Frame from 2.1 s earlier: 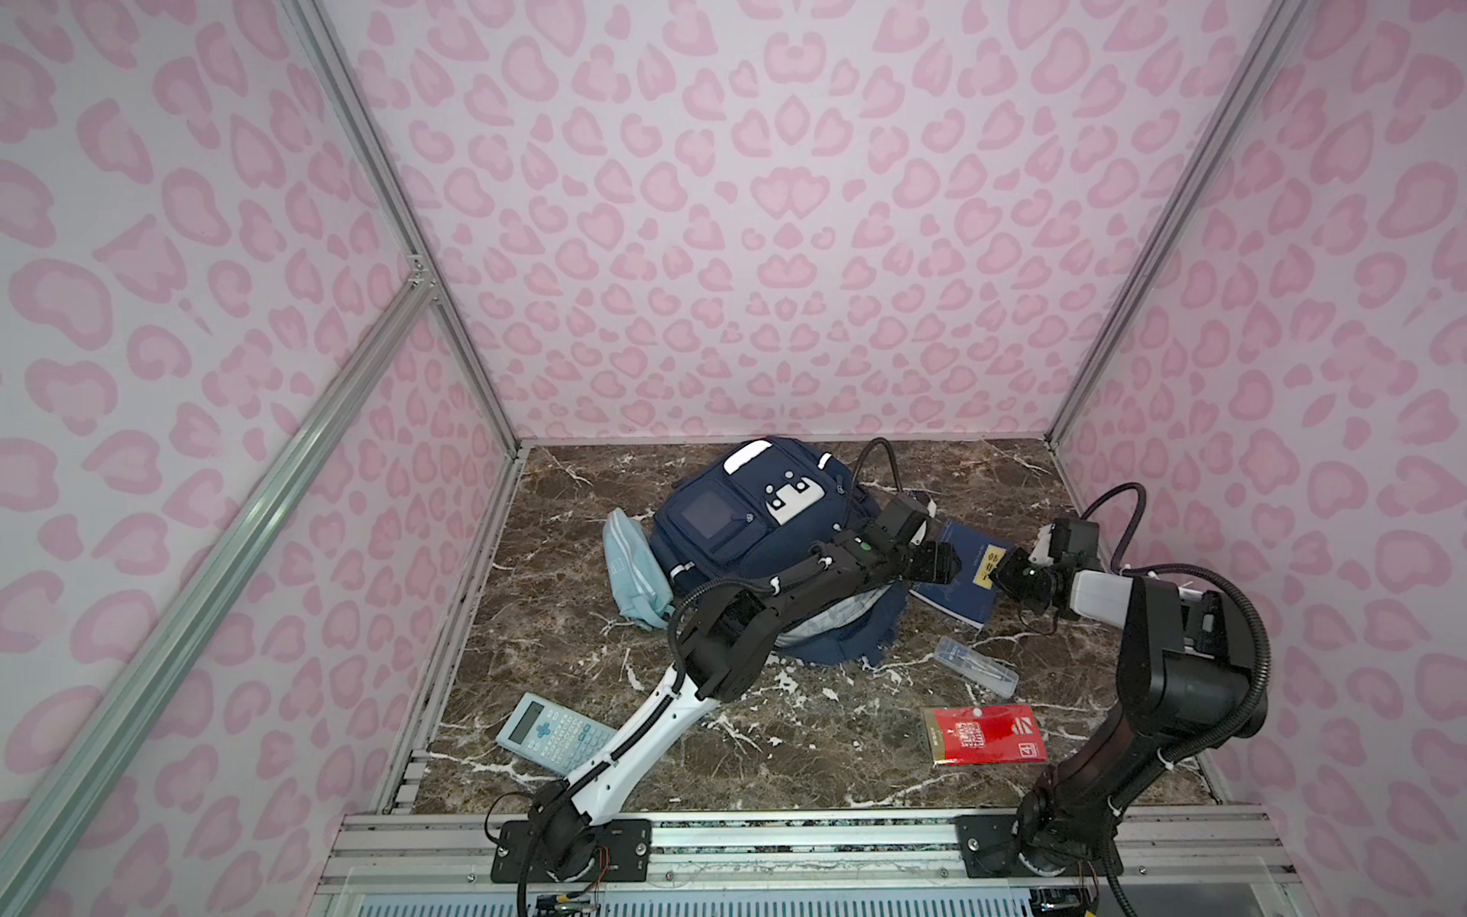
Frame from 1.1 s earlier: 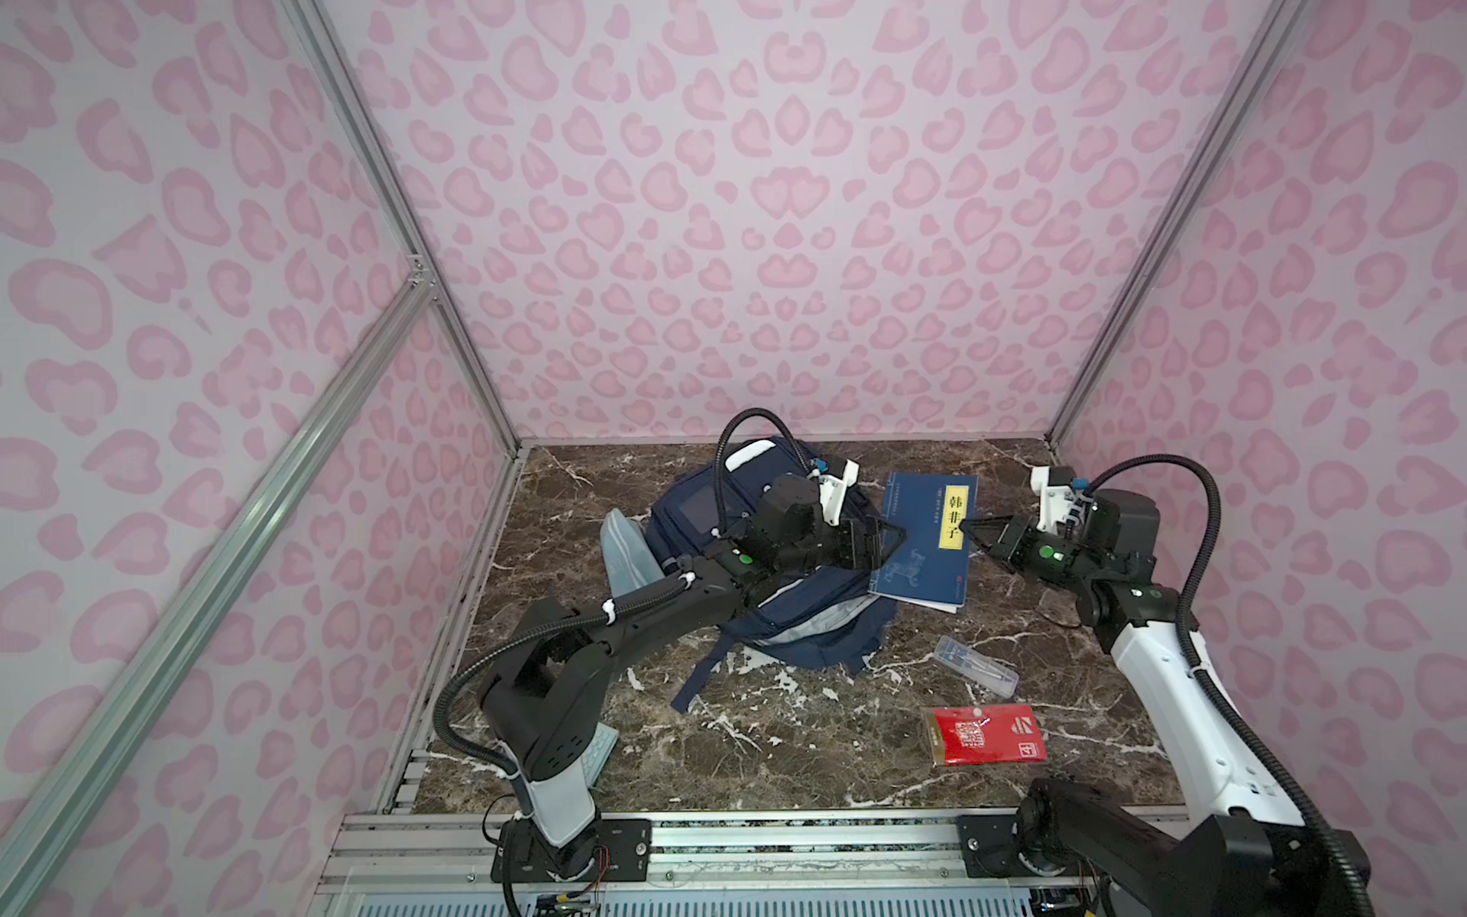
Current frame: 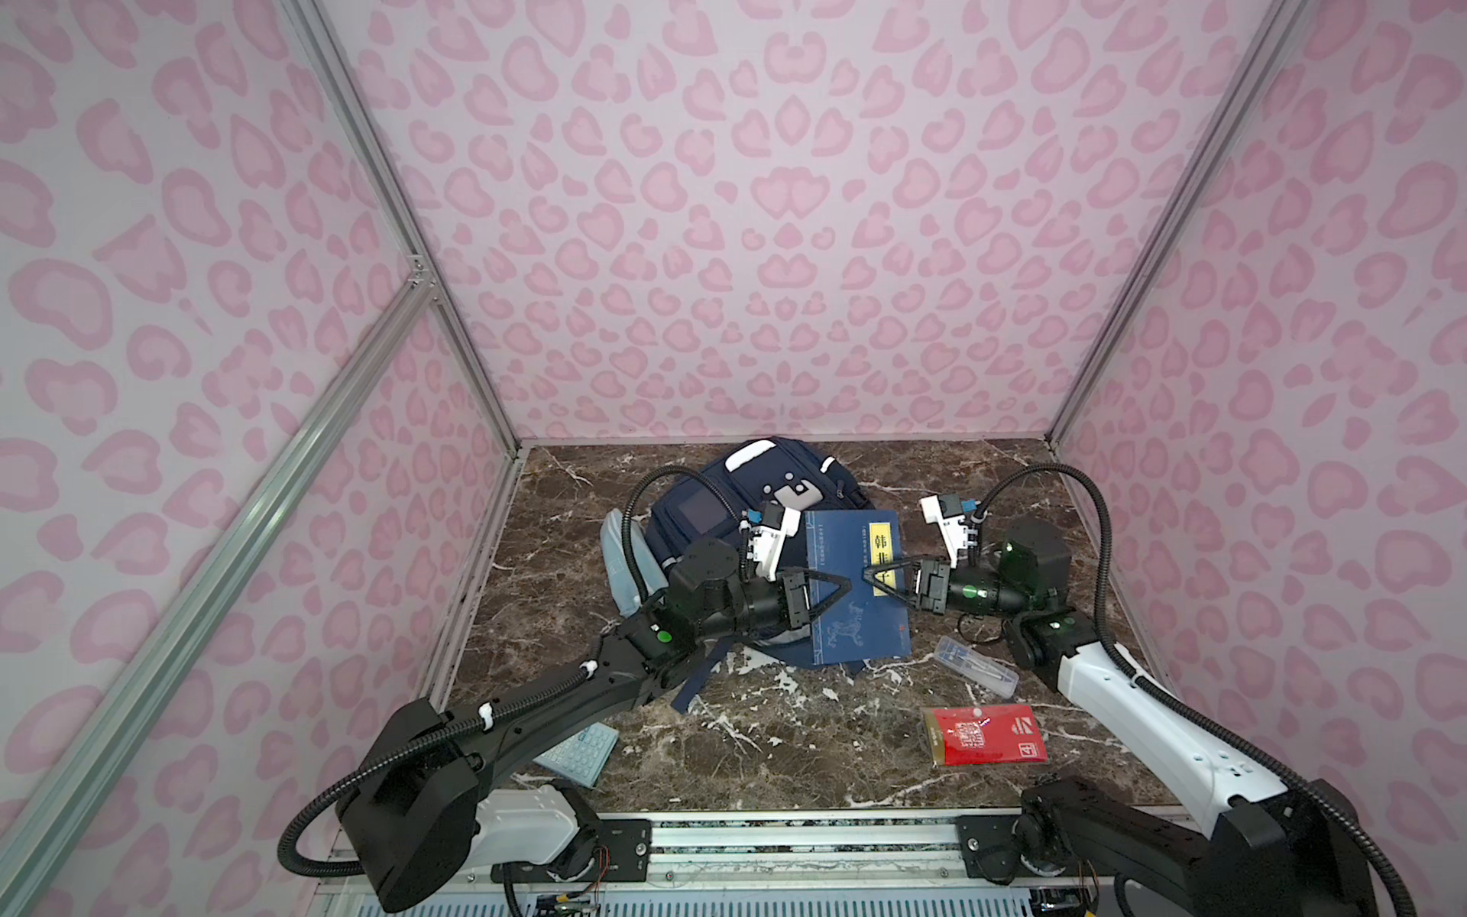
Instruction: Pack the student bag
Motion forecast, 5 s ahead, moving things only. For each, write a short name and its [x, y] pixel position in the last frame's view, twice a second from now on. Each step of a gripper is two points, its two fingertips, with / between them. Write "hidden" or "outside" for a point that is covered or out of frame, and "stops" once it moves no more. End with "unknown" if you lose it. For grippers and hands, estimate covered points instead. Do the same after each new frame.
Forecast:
blue book with yellow label: [855, 585] [894, 587] [933, 589] [900, 604] [867, 599] [834, 582] hidden hidden hidden hidden hidden
robot's left gripper: [848, 586]/[851, 586] [794, 567]/[830, 570] [800, 586]/[831, 602] [824, 581]/[825, 582] [805, 516]/[808, 517] [801, 493]/[803, 494] [811, 498]/[813, 498] [815, 506]/[817, 507] [826, 535]/[828, 535] [782, 542]/[831, 539] [705, 628]/[735, 610]
robot's right gripper: [863, 572]/[867, 570] [911, 562]/[912, 562] [945, 579]/[947, 580] [930, 601]/[931, 602] [861, 580]/[863, 582] [833, 594]/[835, 595] [800, 531]/[801, 532] [803, 532]/[817, 550] [847, 591]/[867, 601] [878, 632]/[921, 633] [808, 682]/[850, 668]

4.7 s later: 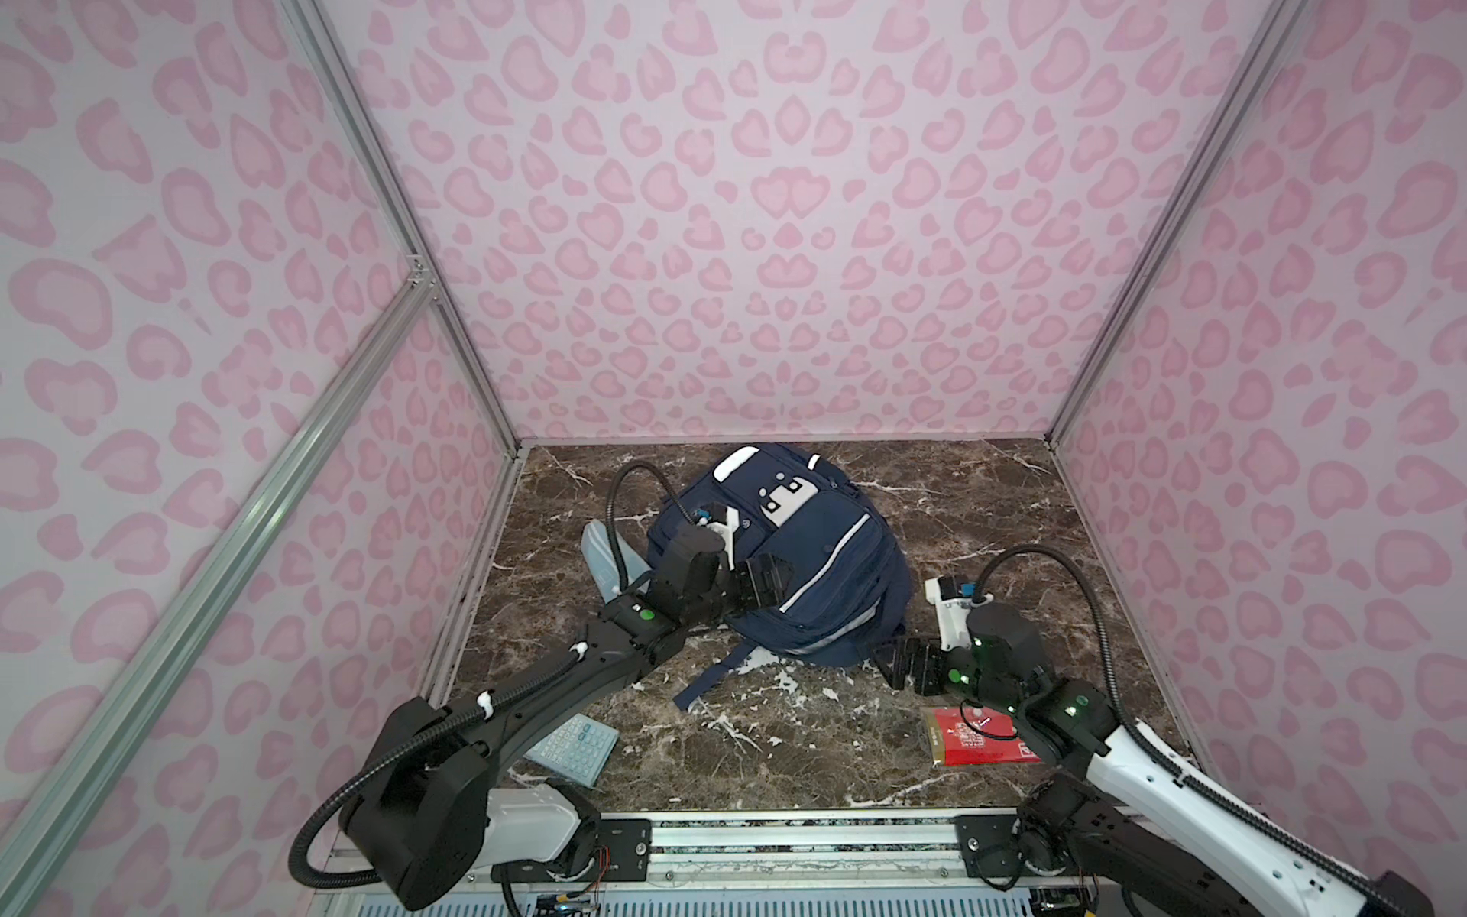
navy backpack: [786, 552] [784, 548] [792, 539] [808, 528] [824, 534] [825, 534] [822, 537] stops
robot's left gripper: [751, 578]/[792, 569] [688, 626]/[718, 604] [709, 594]/[727, 582] [764, 595]/[765, 595] [784, 602]/[784, 602] [785, 602]/[785, 601] [772, 597]/[773, 597] [769, 594]/[769, 593] [756, 562]/[760, 560] [729, 571]/[751, 559] [764, 636]/[787, 618]
robot's right gripper: [864, 648]/[905, 647] [787, 673]/[832, 662] [829, 643]/[861, 646] [840, 644]/[874, 643] [790, 628]/[815, 624] [795, 613]/[799, 612] [819, 621]/[821, 620] [883, 618]/[884, 618] [868, 636]/[868, 635] [796, 648]/[796, 648] [782, 652]/[783, 651]

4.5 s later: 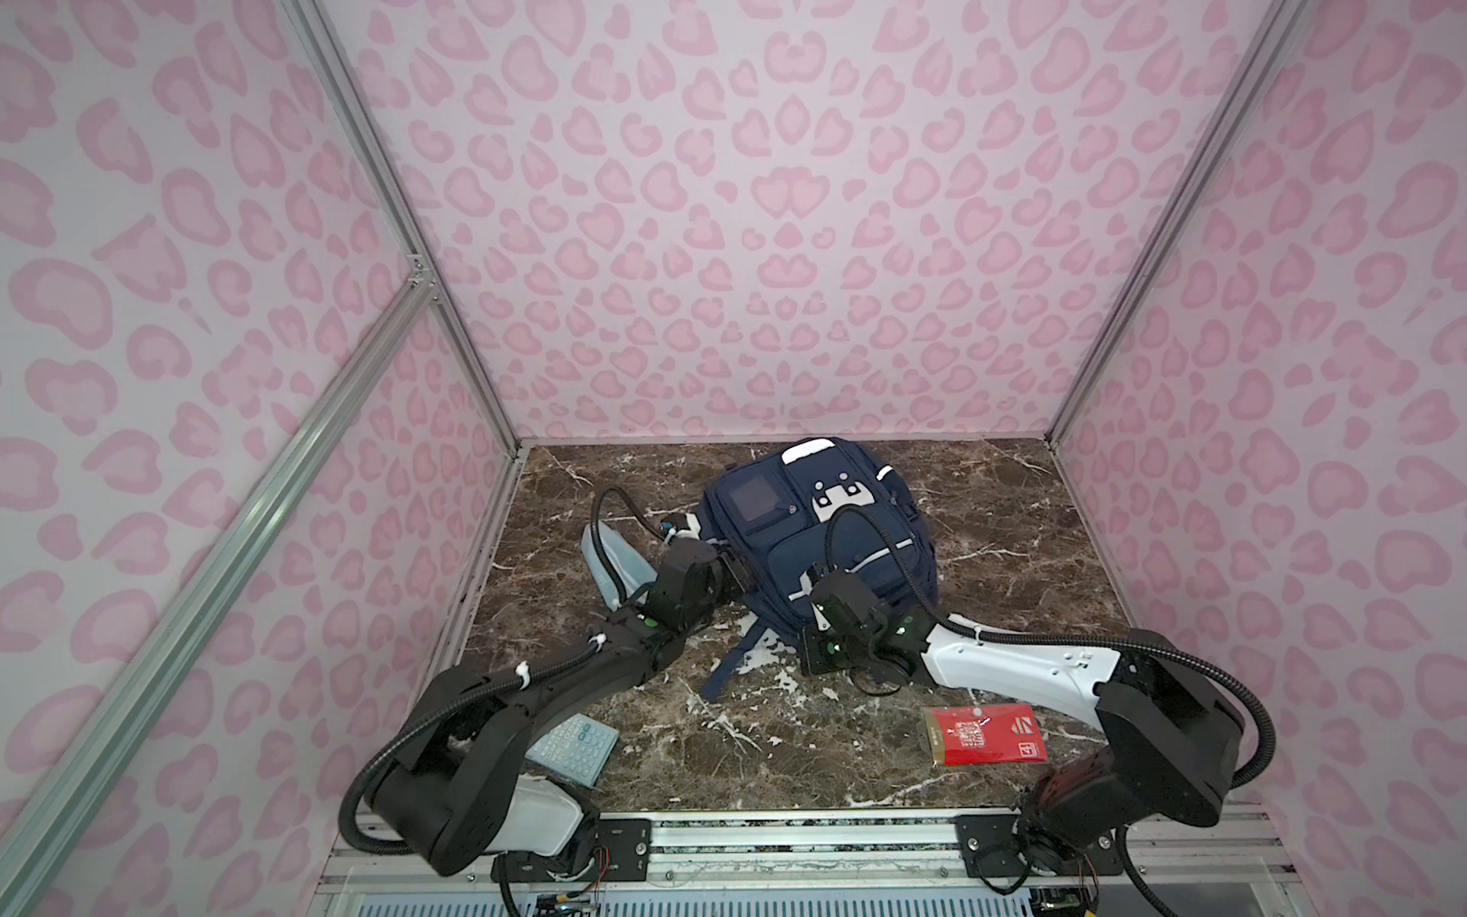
robot's left gripper: [729, 570]/[751, 559] [764, 636]/[787, 618] [782, 622]/[783, 622] [796, 622]/[798, 621] [794, 627]/[795, 627] [802, 624]/[803, 624] [804, 638]/[805, 638] [809, 642]/[810, 641] [807, 636]/[808, 635] [786, 620]/[787, 619] [786, 635]/[787, 634]
robot's right gripper: [796, 648]/[796, 648] [782, 652]/[783, 651] [815, 650]/[815, 650] [868, 629]/[869, 629] [863, 643]/[863, 643] [880, 636]/[880, 636] [846, 664]/[847, 664] [847, 669]/[859, 667] [870, 662]/[871, 662] [864, 639]/[865, 639] [830, 667]/[831, 667]

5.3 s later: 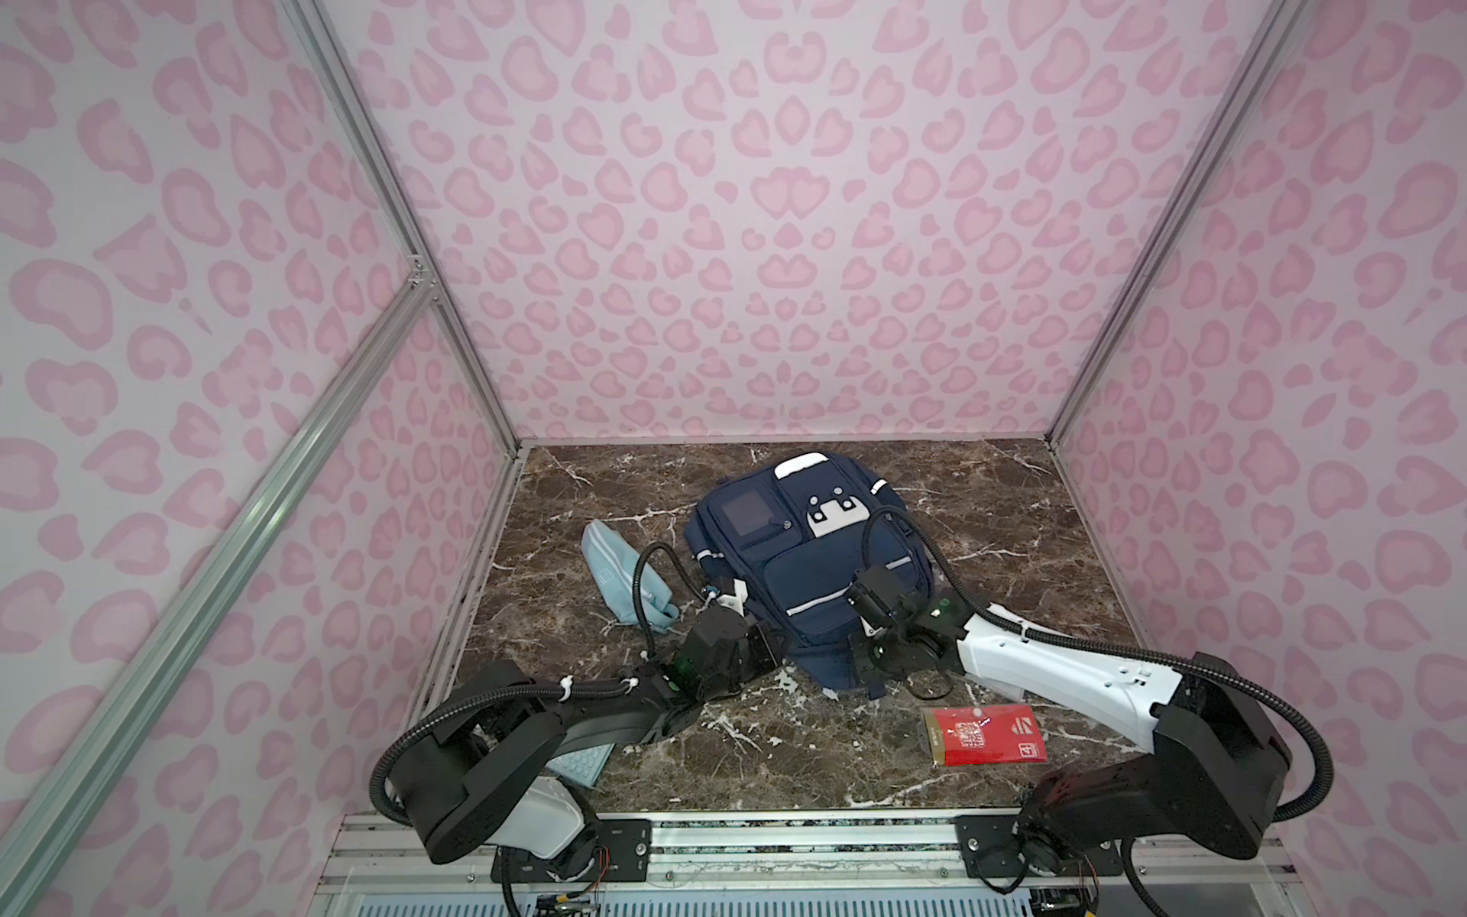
robot's left gripper: [789, 636]/[790, 635] [787, 640]/[788, 639] [768, 621]/[775, 618] [801, 651]/[820, 658] [828, 681]/[847, 692] [827, 667]/[835, 670] [840, 676]/[840, 677] [841, 674]/[843, 675] [812, 653]/[814, 653] [806, 655]/[808, 656] [783, 637]/[785, 637]
robot's right gripper: [862, 663]/[863, 662] [820, 682]/[821, 681] [848, 655]/[876, 644] [869, 629]/[925, 598] [862, 643]/[904, 618] [860, 643]/[897, 622] [858, 650]/[894, 629] [859, 651]/[896, 630] [832, 665]/[866, 632] [811, 646]/[826, 626] [816, 637]/[816, 636]

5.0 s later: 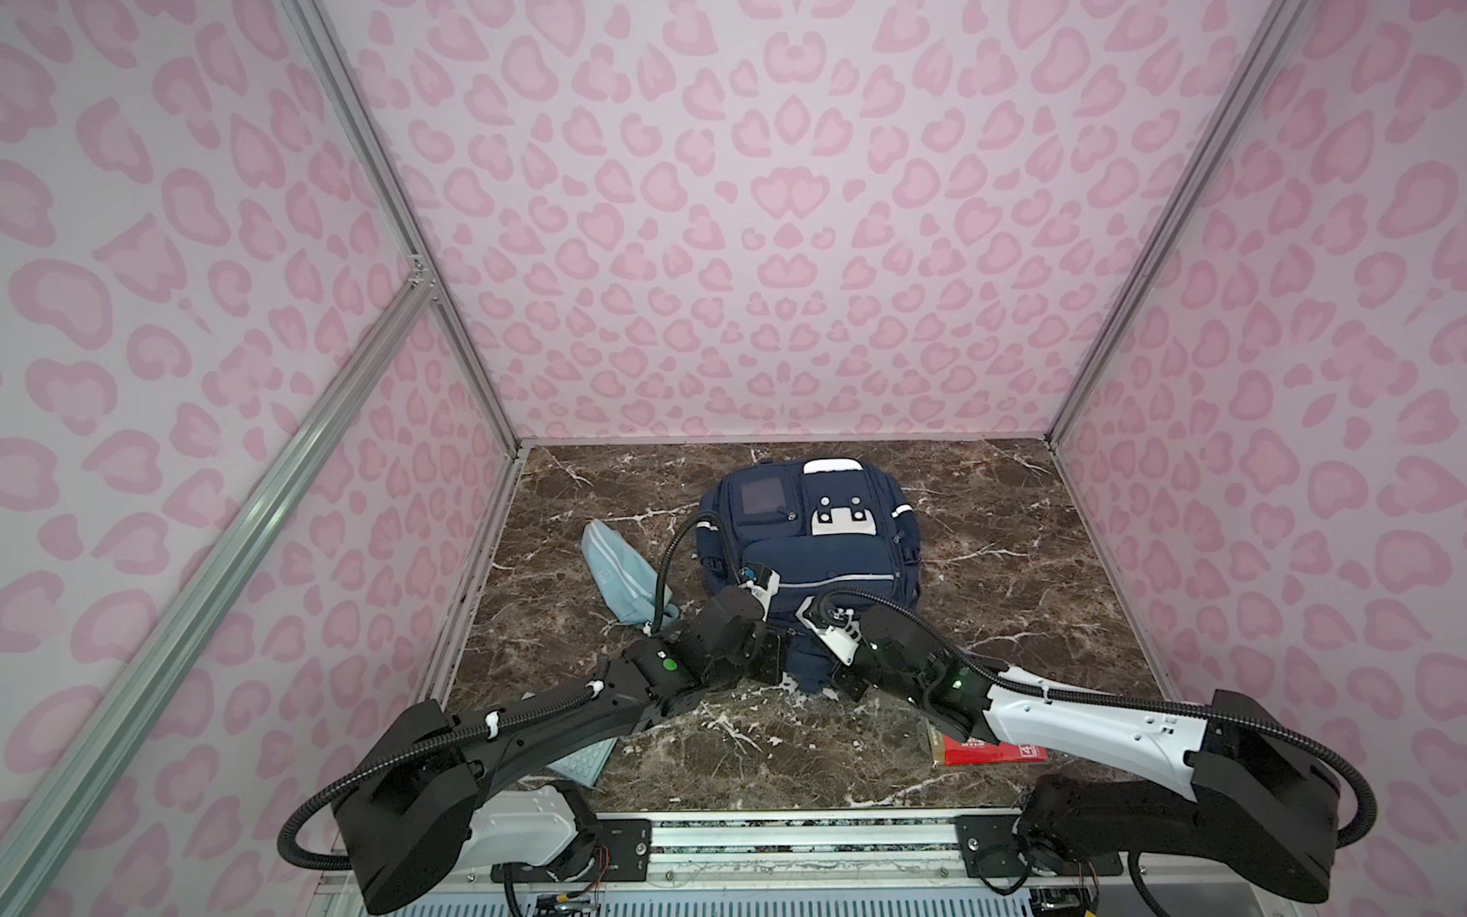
robot's left gripper: [784, 638]/[786, 638] [776, 635]/[778, 636] [728, 634]/[730, 634] [779, 651]/[781, 651] [769, 675]/[799, 681] [741, 655]/[779, 649] [768, 631]/[768, 630] [778, 635]/[779, 635] [780, 641]/[780, 641] [759, 633]/[759, 632] [741, 596]/[751, 593]
robot's right gripper: [816, 638]/[816, 637] [814, 639]/[815, 638] [829, 648]/[830, 647] [828, 658]/[828, 657] [850, 648]/[861, 638] [849, 657]/[880, 648] [770, 717]/[797, 702] [785, 665]/[801, 659] [801, 663]/[801, 663] [847, 665]/[848, 665] [883, 651]/[883, 651]

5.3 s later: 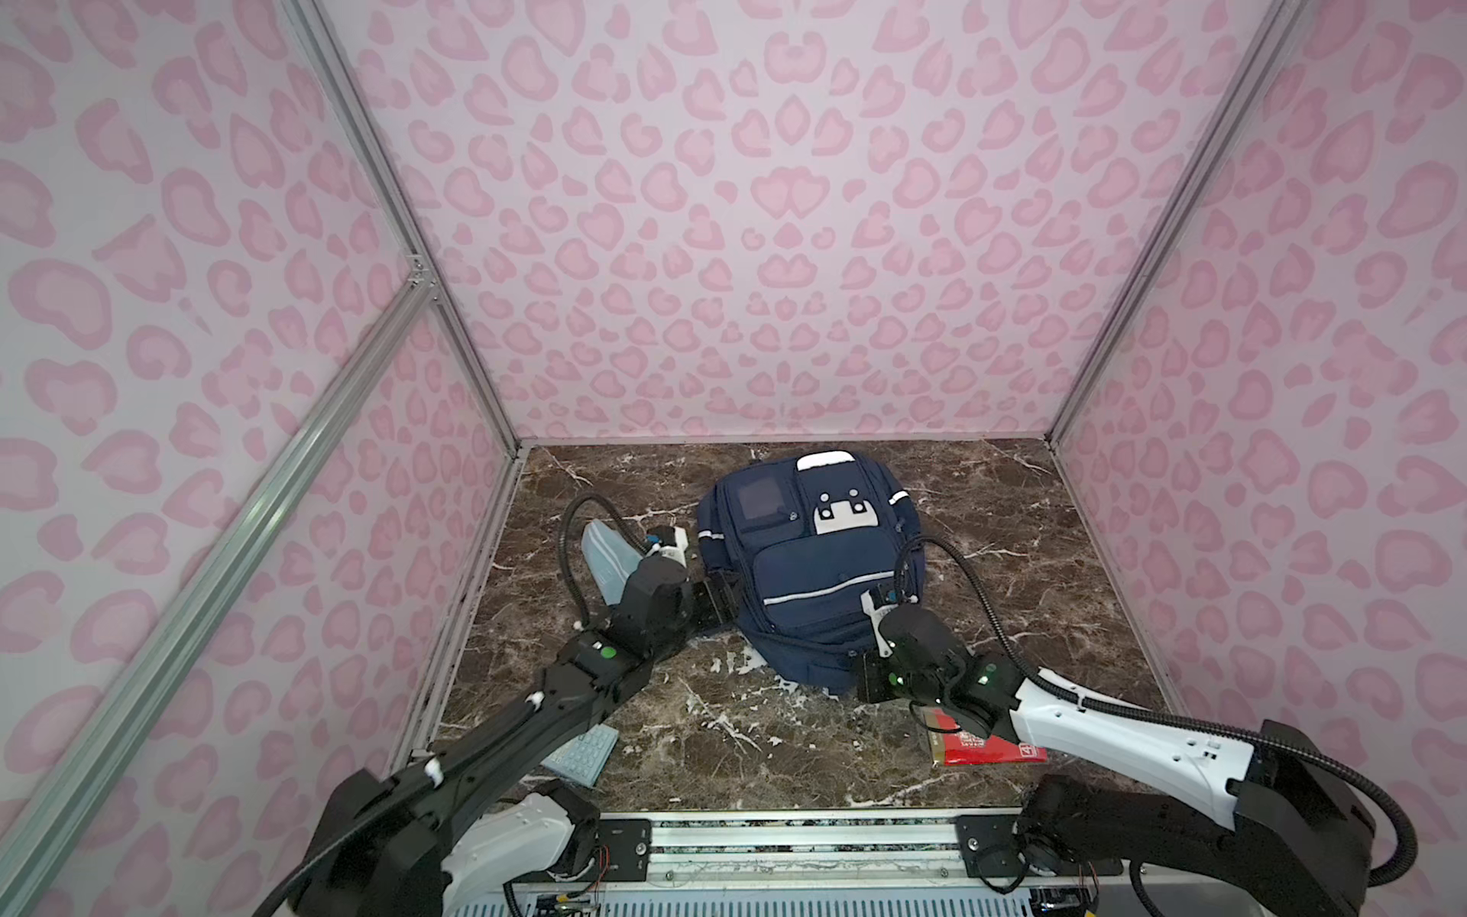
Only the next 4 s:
robot's left gripper: [704, 590]/[740, 580] [756, 671]/[784, 649] [789, 646]/[791, 644] [774, 657]/[805, 640] [760, 679]/[789, 657] [758, 661]/[760, 660] [722, 660]/[724, 659] [736, 653]/[738, 653] [744, 661]/[747, 661]
robot's right gripper: [849, 663]/[850, 663] [809, 678]/[809, 677] [796, 686]/[797, 686] [805, 682]/[805, 682] [798, 686]/[798, 686] [819, 674]/[819, 674] [894, 641]/[894, 641] [908, 603]/[908, 603] [910, 594]/[912, 595]

